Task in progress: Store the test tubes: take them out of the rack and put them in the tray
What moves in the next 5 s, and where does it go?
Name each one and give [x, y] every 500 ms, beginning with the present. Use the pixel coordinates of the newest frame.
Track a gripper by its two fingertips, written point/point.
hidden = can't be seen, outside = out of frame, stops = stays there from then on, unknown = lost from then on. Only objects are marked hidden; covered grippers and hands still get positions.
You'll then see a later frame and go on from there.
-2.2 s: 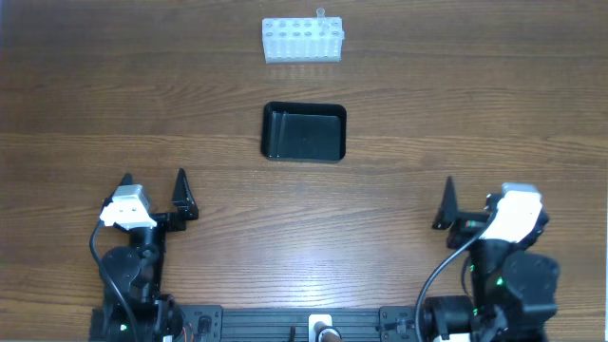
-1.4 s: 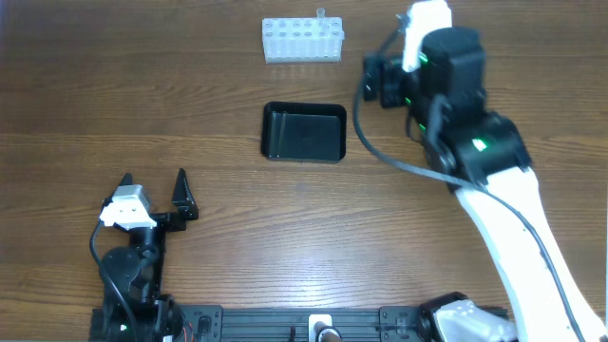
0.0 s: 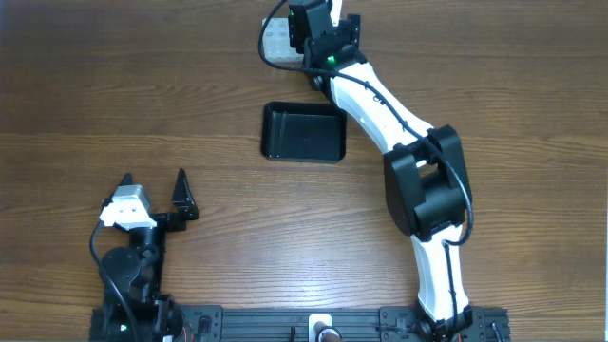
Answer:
robot's right gripper: [306, 16]/[347, 17] [304, 17]/[342, 18] [305, 19]/[338, 19] [309, 20]/[334, 19] [313, 21]/[329, 21] [314, 22]/[324, 22] [313, 21]/[321, 21] [313, 16]/[318, 16] outside [324, 32]/[327, 32] [326, 90]/[329, 91]

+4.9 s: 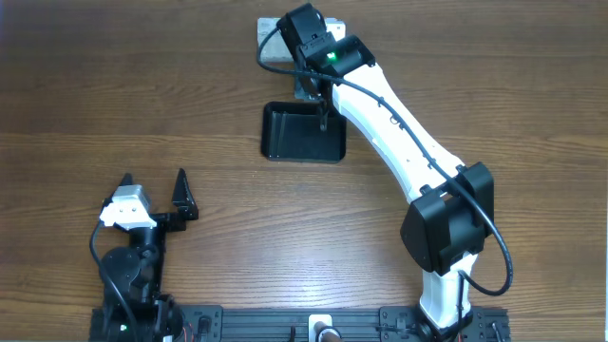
clear test tube: [323, 111] [324, 118] [325, 125] [324, 131] [324, 133] [323, 135] [322, 134] [324, 134] [331, 134] stops
robot's right gripper: [323, 83]/[326, 83] [324, 109]/[327, 109] [327, 99]/[330, 99] [325, 107]/[328, 107] [325, 110]/[327, 110] [324, 113]/[326, 113] [321, 118]/[327, 118] [320, 119]/[329, 119] [316, 70]/[333, 71] [311, 8]/[341, 8] outside

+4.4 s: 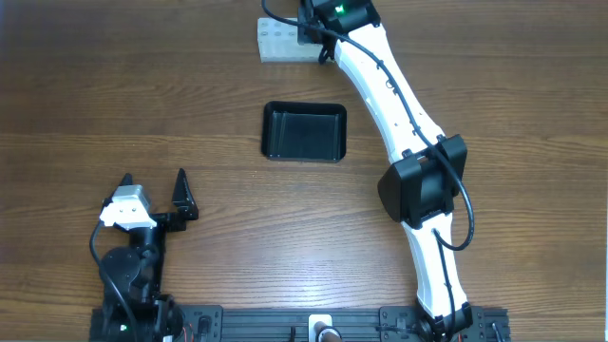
robot's right gripper: [313, 18]/[341, 18] outside [302, 3]/[331, 0] [300, 10]/[327, 8] [300, 8]/[325, 6] [301, 12]/[323, 10] [308, 11]/[316, 11] [310, 11]/[315, 10] [313, 11]/[316, 11] outside [314, 8]/[318, 8]

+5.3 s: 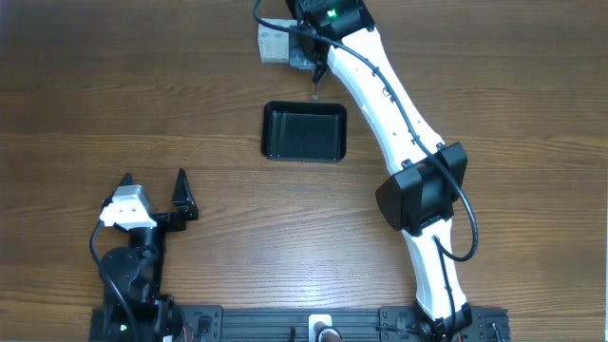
clear test tube: [315, 84] [313, 115] [312, 126] [315, 129] [317, 132] [318, 134] [318, 132] [321, 132] [325, 132] stops
robot's right gripper: [314, 55]/[318, 55] [311, 91]/[314, 91] [310, 103]/[314, 103] [315, 107]/[318, 107] [317, 116]/[320, 116] [318, 115]/[322, 115] [315, 117]/[325, 118] [318, 124]/[328, 124] [319, 107]/[335, 107] [345, 96]/[365, 95] [373, 119]/[402, 118]

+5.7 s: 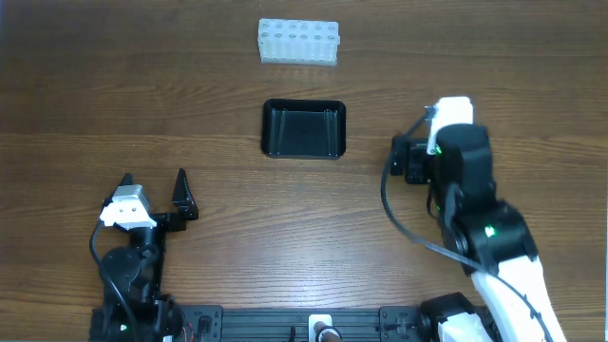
robot's right gripper: [401, 134]/[456, 132] [427, 138]/[483, 142] [433, 152]/[485, 160] [432, 172]/[483, 181] [436, 171]/[488, 180] [432, 171]/[484, 178] [424, 173]/[477, 176] stops

